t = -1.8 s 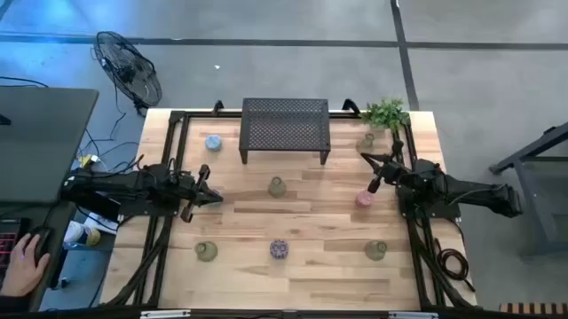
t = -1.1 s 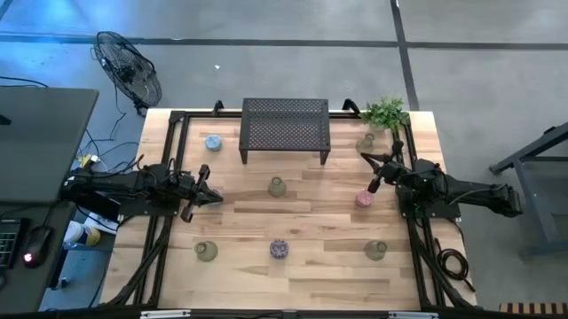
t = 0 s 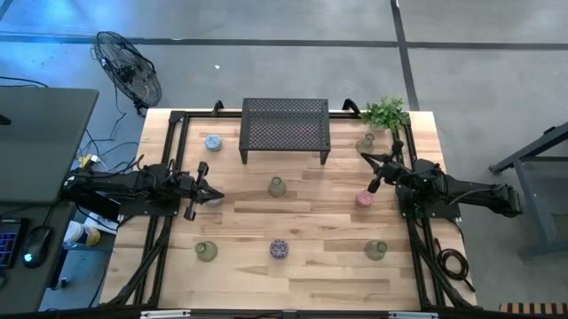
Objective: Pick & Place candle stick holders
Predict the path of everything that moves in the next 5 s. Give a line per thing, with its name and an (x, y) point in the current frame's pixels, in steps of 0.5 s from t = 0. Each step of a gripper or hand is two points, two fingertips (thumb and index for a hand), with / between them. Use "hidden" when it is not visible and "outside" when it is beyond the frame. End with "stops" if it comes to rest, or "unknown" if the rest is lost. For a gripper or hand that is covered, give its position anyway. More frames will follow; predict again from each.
robot's left gripper: (224, 197)/(224, 197) (224, 192)/(224, 192) (225, 177)/(225, 177) (225, 173)/(225, 173) stops
robot's right gripper: (361, 154)/(361, 154) (365, 149)/(365, 149) (365, 157)/(365, 157) (387, 150)/(387, 150) (357, 132)/(357, 132) (340, 140)/(340, 140) (337, 181)/(337, 181) (354, 176)/(354, 176) (331, 175)/(331, 175) (355, 185)/(355, 185) (358, 183)/(358, 183)

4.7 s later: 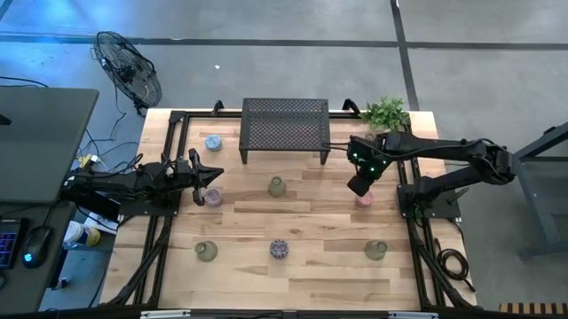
robot's right gripper: (360, 182)/(360, 182) (340, 182)/(340, 182) (318, 171)/(318, 171) (323, 156)/(323, 156) (351, 167)/(351, 167) (336, 178)/(336, 178) (320, 193)/(320, 193) (342, 189)/(342, 189) (355, 191)/(366, 186) (355, 199)/(370, 192) (357, 203)/(372, 196)

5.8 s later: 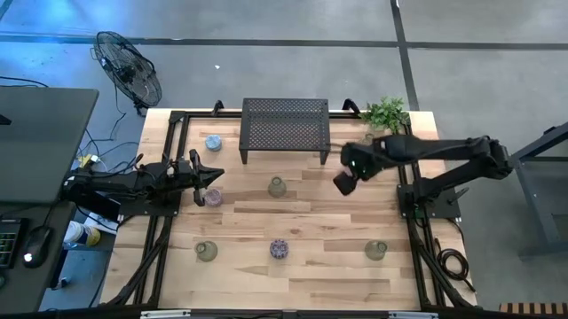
robot's left gripper: (224, 172)/(224, 172) (224, 172)/(224, 172) (224, 172)/(224, 172) (224, 172)/(224, 172) (224, 172)/(224, 172) (224, 172)/(224, 172) (225, 172)/(225, 173) (225, 173)/(225, 173) (227, 174)/(227, 174) (242, 180)/(242, 180) (237, 189)/(237, 190)
robot's right gripper: (340, 181)/(351, 172) (321, 137)/(329, 124) (316, 114)/(323, 102) (314, 113)/(321, 101) (312, 114)/(319, 100) (309, 110)/(316, 95) (289, 118)/(293, 109) (294, 129)/(294, 128) (318, 142)/(318, 141) (321, 148)/(321, 148) (320, 153)/(320, 153)

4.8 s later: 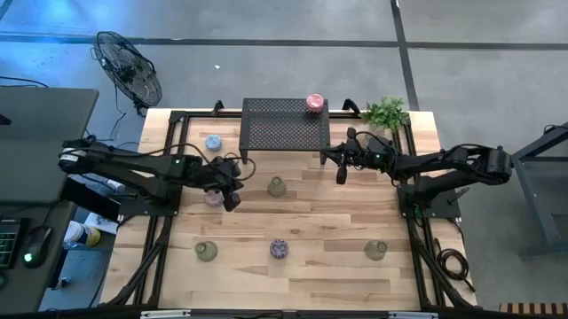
mauve candle tin: (213, 198) (213, 198) (213, 198) (213, 198) (213, 198) (213, 198) hidden hidden (288, 104) stops
robot's left gripper: (243, 186)/(243, 186) (216, 192)/(222, 197) (208, 188)/(224, 200) (203, 192)/(219, 204) (209, 193)/(224, 204) (208, 193)/(220, 203) (235, 152)/(246, 163) (274, 111)/(281, 124) (284, 96)/(291, 109) (281, 95)/(289, 108) (286, 98)/(294, 109)

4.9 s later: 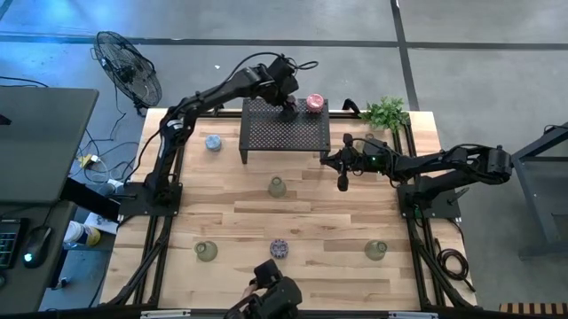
hand on the left: (265, 294)/(255, 284) (264, 294)/(253, 284) (262, 294)/(250, 284) (250, 316)/(238, 310) outside outside outside outside outside outside outside
robot's left gripper: (286, 97)/(294, 109) (285, 97)/(294, 111) (286, 88)/(293, 102) (278, 103)/(279, 104) (253, 112)/(254, 113) (231, 131)/(231, 131) (215, 129)/(215, 129) (214, 137)/(218, 139) (205, 135)/(221, 143) (205, 138)/(221, 146) (205, 139)/(217, 146)

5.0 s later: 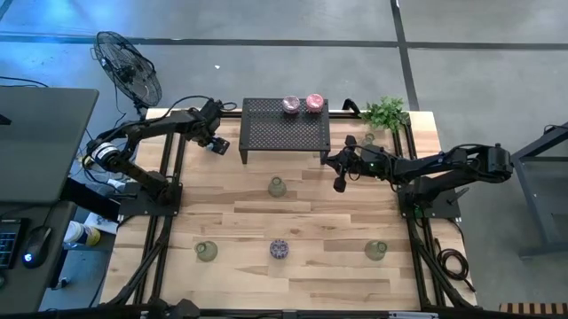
light blue candle tin: (213, 143) (235, 108) (250, 97) (261, 100) (272, 104) stops
hand on the left: outside outside outside outside (241, 295)/(230, 286) (247, 297)/(235, 288) (243, 297)/(231, 288) (244, 295)/(232, 286) (246, 295)/(233, 285) (245, 294)/(232, 285) (227, 304)/(214, 296)
robot's left gripper: (205, 139)/(217, 146) (220, 97)/(232, 106) (260, 94)/(269, 106) (264, 98)/(273, 109) (266, 98)/(275, 110) (271, 98)/(279, 110) (265, 100)/(274, 112) (270, 97)/(279, 109) (270, 97)/(278, 109) (270, 98)/(279, 113) (261, 90)/(271, 106)

